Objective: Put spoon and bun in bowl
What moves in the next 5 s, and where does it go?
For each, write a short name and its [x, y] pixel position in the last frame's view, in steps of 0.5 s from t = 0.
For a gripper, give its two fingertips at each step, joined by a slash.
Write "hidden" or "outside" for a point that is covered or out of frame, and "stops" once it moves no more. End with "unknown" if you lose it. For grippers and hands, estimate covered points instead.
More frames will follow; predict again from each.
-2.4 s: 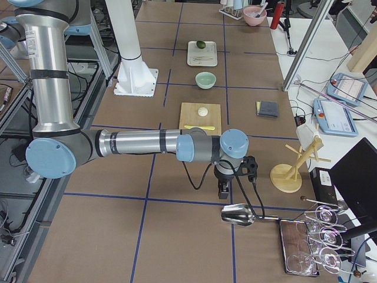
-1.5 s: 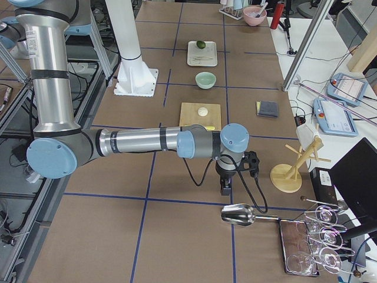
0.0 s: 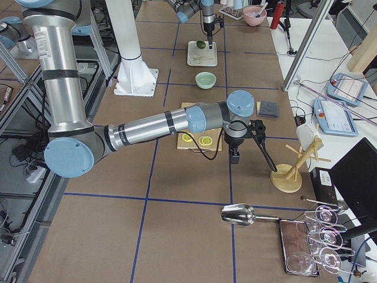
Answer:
white spoon: [203, 58] [203, 58] [203, 58] [203, 58] [203, 58] [203, 56] [204, 54] [207, 52] [211, 51] stops
robot's left gripper: [209, 43]/[209, 49] [205, 51]/[206, 57] [204, 53]/[205, 59] [204, 54]/[205, 60] [204, 55]/[205, 60] [204, 57]/[205, 59] [205, 56]/[205, 57] [209, 49]/[209, 50] [211, 50]/[212, 51] [212, 53]/[213, 54] [211, 55]/[212, 55]
robot's right gripper: [230, 143]/[232, 161] [228, 131]/[229, 148] [226, 124]/[227, 142] [226, 121]/[226, 137] [226, 119]/[226, 136] [226, 119]/[226, 136] [224, 115]/[224, 131] [219, 107]/[218, 122] [212, 100]/[211, 113] [205, 100]/[204, 111] [204, 104]/[203, 115]

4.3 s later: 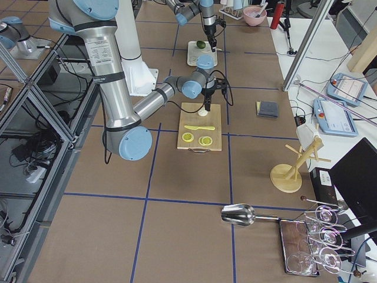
white spoon: [214, 51] [213, 53] [212, 56] [211, 60] [210, 64] hidden hidden hidden [208, 77] stops
round white bun: [203, 111] [203, 111] [203, 111] [204, 110] [204, 109] [205, 107] [207, 105] [207, 95] [206, 79] stops
robot's left gripper: [212, 52]/[213, 53] [212, 54]/[212, 55] [211, 56]/[212, 56] [211, 59]/[211, 60] [207, 67]/[208, 68] [208, 71]/[209, 72] [209, 71]/[211, 72] [211, 64]/[217, 67] [214, 50]/[218, 54] [216, 41]/[219, 46] [217, 36]/[220, 41]
robot's right gripper: [208, 99]/[207, 111] [204, 103]/[203, 114] [204, 106]/[203, 117] [203, 111]/[203, 113] [206, 106]/[205, 108] [207, 104]/[207, 105] [208, 104]/[208, 105] [209, 96]/[209, 98] [207, 80]/[207, 81] [206, 75]/[206, 76] [207, 71]/[206, 77]

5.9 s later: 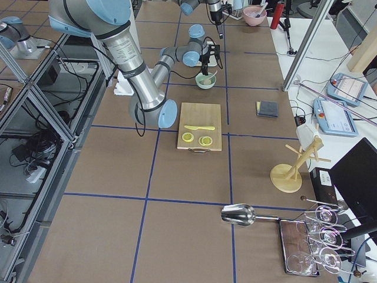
robot's left gripper: [219, 33]/[220, 38] [222, 24]/[223, 31] [224, 9]/[223, 15] outside/[218, 2] outside outside outside outside outside stops
robot's right gripper: [208, 64]/[207, 75] [207, 64]/[206, 76] [213, 75]/[213, 86] [218, 95]/[221, 108] [218, 124]/[222, 139] [212, 148]/[217, 166] [208, 163]/[213, 183] [203, 172]/[207, 192] [207, 169]/[209, 189] [213, 163]/[213, 184] [212, 165]/[212, 186]

